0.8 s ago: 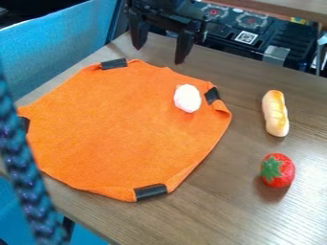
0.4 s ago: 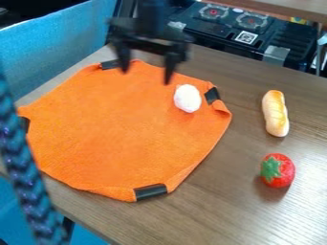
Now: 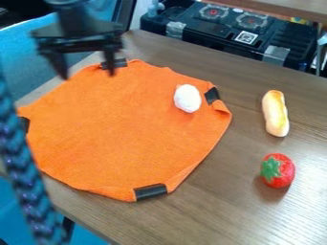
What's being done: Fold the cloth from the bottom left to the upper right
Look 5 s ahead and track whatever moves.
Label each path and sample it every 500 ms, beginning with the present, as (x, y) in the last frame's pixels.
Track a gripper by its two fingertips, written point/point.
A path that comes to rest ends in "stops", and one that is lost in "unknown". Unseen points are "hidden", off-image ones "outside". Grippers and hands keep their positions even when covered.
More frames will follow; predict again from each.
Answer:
orange cloth: (122, 128) (122, 128) (122, 128) (122, 128) (118, 129) (113, 132) (123, 132) (134, 131) (142, 126) (149, 122) (157, 122)
white ball: (188, 98) (188, 98) (188, 98) (188, 98) (184, 99) (171, 101) (168, 101) (168, 101) (168, 101) hidden hidden
black robot gripper: (65, 79)/(111, 76) (43, 101)/(83, 96) (20, 123)/(54, 116) (4, 142)/(31, 133) (13, 139)/(25, 135) (9, 125)/(15, 123) (43, 107)/(52, 104) (90, 91)/(100, 87) (136, 77)/(145, 75) (162, 79)/(176, 75) (179, 86)/(203, 80)

